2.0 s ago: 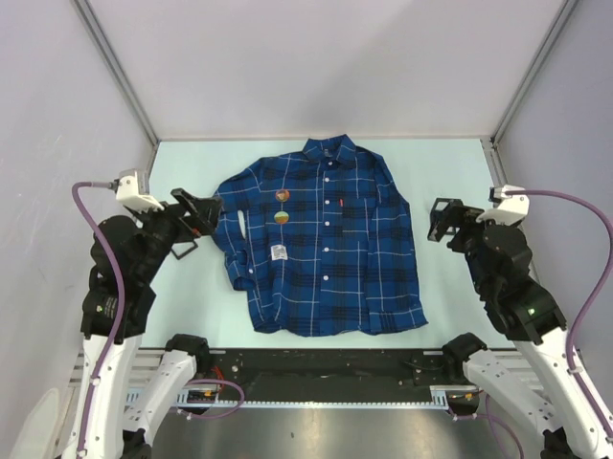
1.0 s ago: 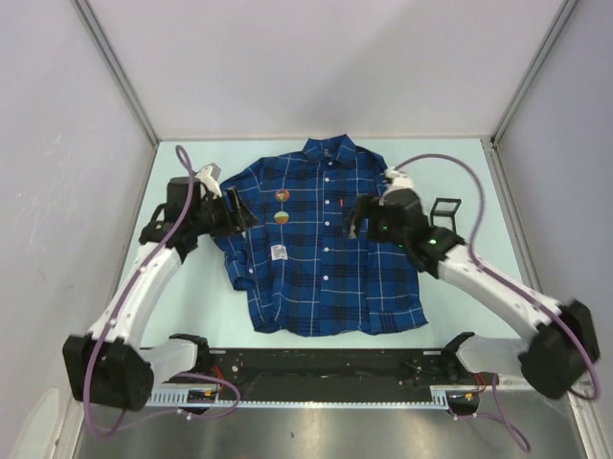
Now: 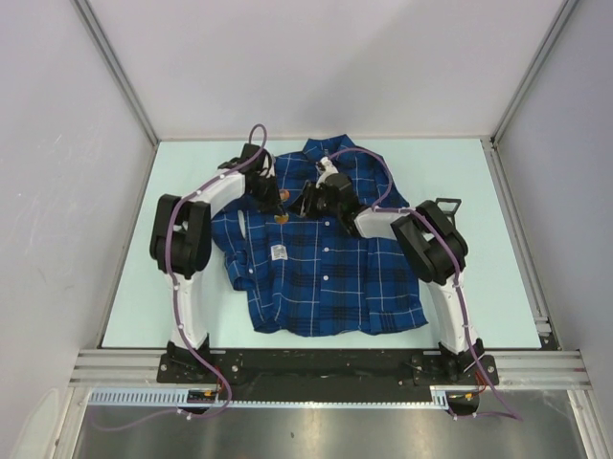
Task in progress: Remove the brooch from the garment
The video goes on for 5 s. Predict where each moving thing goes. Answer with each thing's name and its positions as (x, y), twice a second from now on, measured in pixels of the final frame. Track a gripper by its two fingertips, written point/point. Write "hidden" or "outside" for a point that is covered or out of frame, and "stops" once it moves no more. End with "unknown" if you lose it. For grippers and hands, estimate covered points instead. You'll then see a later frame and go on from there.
robot's left gripper: (282, 214)/(283, 213) (278, 216)/(278, 216) (278, 216)/(278, 216) (268, 217)/(268, 217) (268, 217)/(272, 216) (270, 218)/(271, 218) (271, 218)/(272, 217) (266, 219)/(276, 215) (257, 217)/(270, 209) (263, 217)/(274, 209) (266, 219)/(276, 212)
robot's right gripper: (287, 209)/(293, 210) (287, 219)/(293, 220) (282, 215)/(289, 216) (282, 214)/(288, 216) (281, 214)/(287, 215) (281, 214)/(287, 215) (282, 215)/(284, 216) (282, 214)/(282, 214) (278, 214)/(278, 214) (276, 225)/(280, 223) (276, 225)/(278, 224)

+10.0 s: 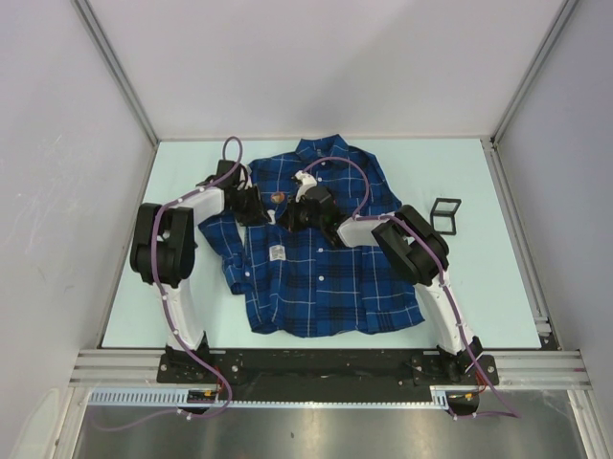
robot's right gripper: (277, 221)/(278, 221) (276, 220)/(277, 219) (274, 218)/(276, 218) (275, 217)/(276, 216) (272, 214)/(275, 215) (276, 215)/(278, 216) (277, 216)/(279, 216) (277, 215)/(280, 215) (278, 214)/(281, 214) (275, 204)/(278, 204) (272, 212)/(272, 212)

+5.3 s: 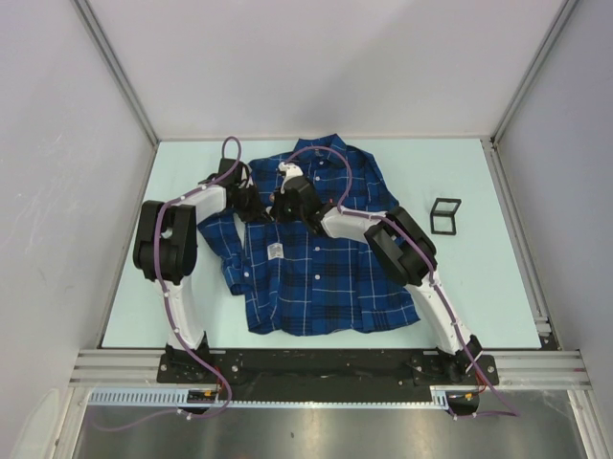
robot's left gripper: (269, 220)/(269, 220) (269, 220)/(269, 220) (269, 220)/(269, 220) (268, 220)/(268, 220) (267, 220)/(267, 220) (267, 222)/(267, 222) (267, 222)/(267, 222) (264, 225)/(264, 225) (263, 224)/(263, 224) (263, 221)/(263, 221) (252, 208)/(269, 205)
robot's right gripper: (272, 213)/(272, 213) (277, 210)/(277, 210) (274, 207)/(274, 207) (272, 209)/(272, 209) (270, 211)/(270, 211) (268, 213)/(268, 213) (266, 214)/(266, 214) (268, 218)/(268, 218) (264, 235)/(268, 233) (289, 229)/(294, 228) (285, 227)/(290, 226)

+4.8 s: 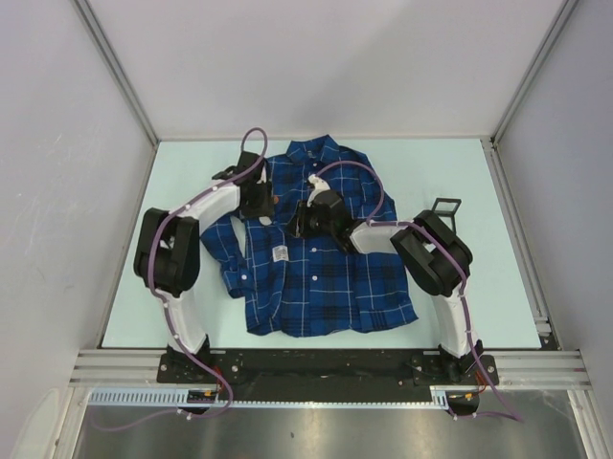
robot's left gripper: (257, 217)/(270, 216) (256, 217)/(271, 213) (266, 218)/(275, 215) (278, 219)/(292, 216) (271, 214)/(287, 211) (253, 204)/(268, 199) (257, 208)/(272, 203) (259, 207)/(273, 202) (260, 207)/(273, 202) (255, 206)/(269, 200) (246, 208)/(260, 200)
robot's right gripper: (286, 228)/(290, 227) (283, 226)/(287, 225) (283, 225)/(287, 225) (286, 224)/(290, 224) (283, 226)/(288, 225) (273, 218)/(279, 217) (271, 217)/(272, 217) (276, 215)/(276, 215) (271, 220)/(271, 220) (268, 224)/(268, 224) (259, 230)/(259, 230)

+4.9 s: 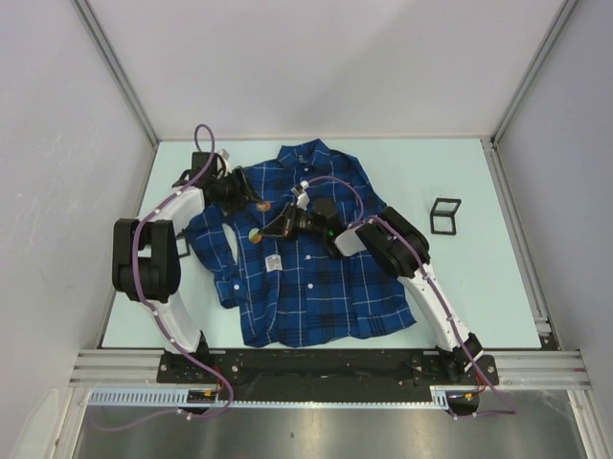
round green and orange brooch: (255, 235) (276, 216) (292, 210) hidden hidden (294, 214) (303, 200) (316, 195) (325, 199) stops
robot's left gripper: (247, 208)/(261, 200) (250, 209)/(263, 200) (275, 214)/(284, 204) (286, 216)/(293, 207) (291, 215)/(293, 211) (293, 213)/(293, 213) (300, 194)/(300, 194) (316, 190)/(316, 190) (326, 195)/(326, 195) stops
robot's right gripper: (260, 231)/(260, 231) (279, 215)/(279, 215) (298, 222)/(298, 222) (295, 221)/(295, 221) (293, 220)/(293, 220) (295, 225)/(303, 216) (325, 197)/(338, 193) (329, 202)/(335, 201) (330, 205)/(332, 207) (336, 204)/(338, 205) (339, 202)/(340, 202)

